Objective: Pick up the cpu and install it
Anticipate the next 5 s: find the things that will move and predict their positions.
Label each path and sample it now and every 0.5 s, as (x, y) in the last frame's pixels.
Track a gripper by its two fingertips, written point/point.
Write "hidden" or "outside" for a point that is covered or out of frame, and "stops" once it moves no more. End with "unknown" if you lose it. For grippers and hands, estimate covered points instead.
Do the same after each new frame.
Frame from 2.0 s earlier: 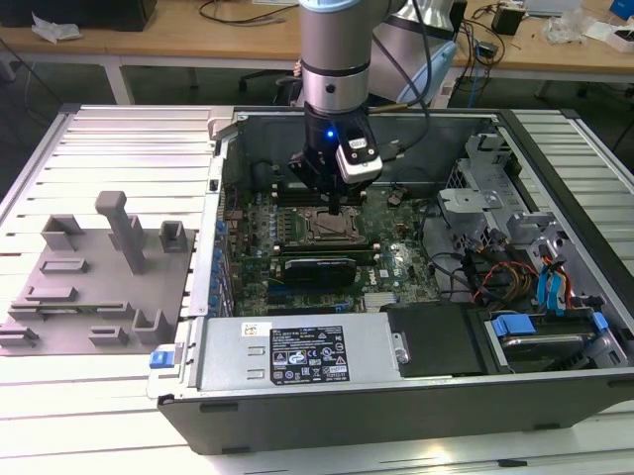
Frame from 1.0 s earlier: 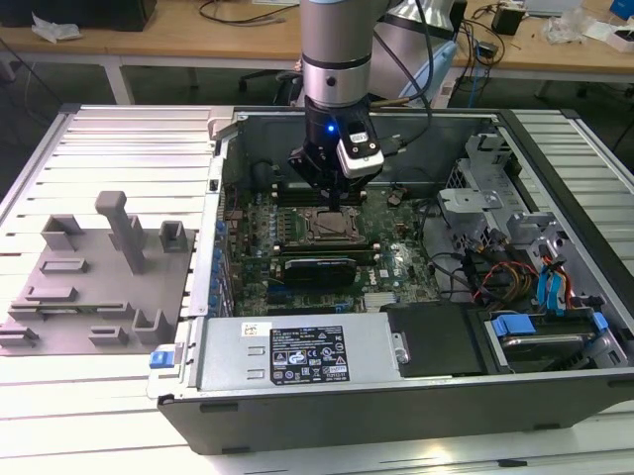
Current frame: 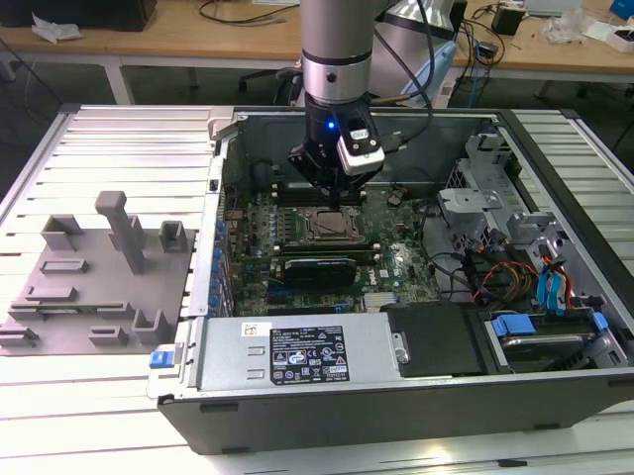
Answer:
gripper: (335, 208)/(335, 208) (335, 208)/(335, 208) (336, 212)/(335, 212) (337, 222)/(337, 222) (338, 226)/(338, 226) (331, 229)/(331, 229) (324, 231)/(324, 231) (321, 234)/(321, 234) (321, 236)/(321, 236) (317, 239)/(317, 238) (312, 241)/(312, 241)

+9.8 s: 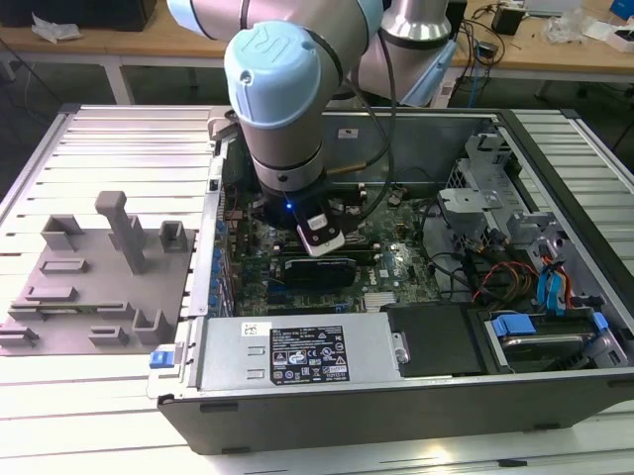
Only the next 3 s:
gripper: (304, 238)/(303, 238) (304, 230)/(304, 230) (305, 228)/(304, 228) (318, 230)/(317, 230) (329, 227)/(329, 227) (334, 221)/(333, 221) (334, 218)/(334, 218)

